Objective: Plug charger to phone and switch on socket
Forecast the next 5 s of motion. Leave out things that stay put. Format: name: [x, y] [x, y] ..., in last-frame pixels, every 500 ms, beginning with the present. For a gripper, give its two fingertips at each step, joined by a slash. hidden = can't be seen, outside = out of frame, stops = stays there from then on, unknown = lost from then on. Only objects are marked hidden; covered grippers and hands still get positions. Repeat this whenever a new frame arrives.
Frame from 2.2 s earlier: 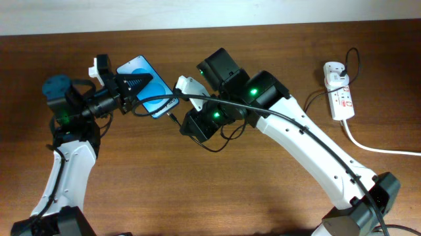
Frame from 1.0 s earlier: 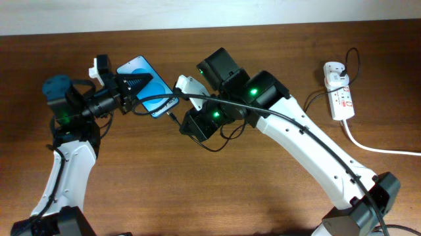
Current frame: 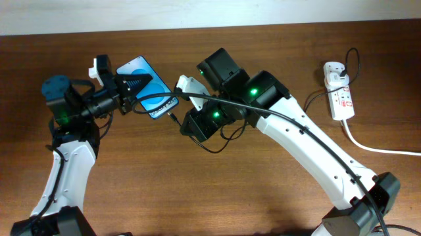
blue-screen Galaxy phone: [147, 87] [147, 86] [147, 86] [147, 87] [140, 81] [147, 81] [152, 81] [149, 77] [173, 78] [194, 101] [215, 118]
black charger cable: [244, 128] [243, 128] [243, 128] [242, 127] [239, 125] [235, 123] [235, 128] [232, 128] [265, 125] [281, 125] [287, 132]
robot's left gripper: [149, 78]/[149, 77] [149, 77]/[149, 77] [149, 77]/[148, 76] [149, 77]/[149, 76] [143, 71]/[143, 70] [151, 71]/[151, 70] [157, 70]/[157, 70] [153, 67]/[153, 67] [169, 69]/[169, 69] [205, 94]/[205, 94] [225, 116]/[226, 116]
robot's right gripper: [182, 131]/[183, 131] [181, 130]/[181, 130] [181, 130]/[181, 130] [180, 129]/[181, 129] [177, 123]/[178, 123] [171, 117]/[174, 114] [180, 131]/[184, 127] [176, 117]/[176, 117] [191, 131]/[207, 119] [269, 100]/[307, 92] [269, 99]/[307, 92]

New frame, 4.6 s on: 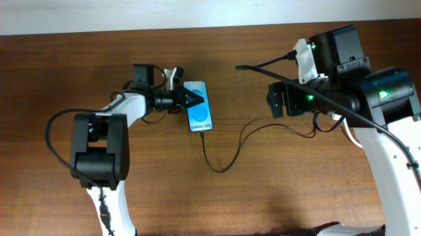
blue-screen Galaxy phone: [198, 106] [219, 121] stops
black charger cable: [283, 125] [288, 133] stops
robot's left gripper: [204, 99]/[204, 99] [223, 116]/[225, 116] [213, 114]/[231, 108] [202, 116]/[224, 109] [204, 111]/[227, 108] [127, 89]/[166, 85] [43, 223]/[95, 217] outside outside outside outside
robot's right gripper: [269, 99]/[308, 92] [269, 100]/[307, 93] [268, 105]/[306, 98] [251, 106]/[284, 102] [279, 90]/[315, 103] [402, 106]/[402, 106] [364, 75]/[364, 75] [348, 87]/[348, 87] [345, 89]/[345, 89] [342, 90]/[343, 90] [351, 109]/[351, 109]

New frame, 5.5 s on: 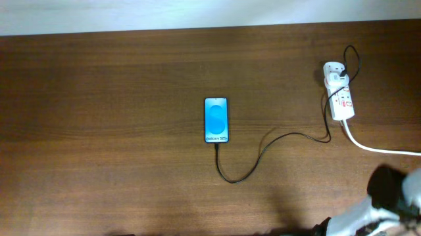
robot's left gripper: outside outside [71, 167]/[109, 157] [102, 150]/[134, 143] [105, 154]/[136, 146] [104, 154]/[136, 146] [101, 153]/[136, 148] stops
robot's right gripper: outside outside outside outside outside outside outside outside [419, 100]/outside [335, 186]/[419, 149] [324, 180]/[384, 143]

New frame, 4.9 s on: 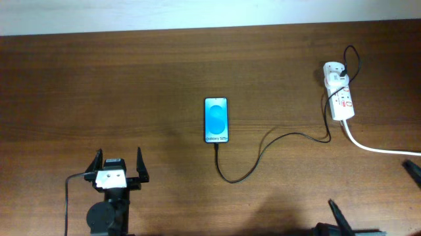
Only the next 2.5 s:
robot's right gripper: [335, 194]/[405, 156] [290, 149]/[331, 126] [301, 137]/[335, 136] [290, 144]/[323, 140] stops

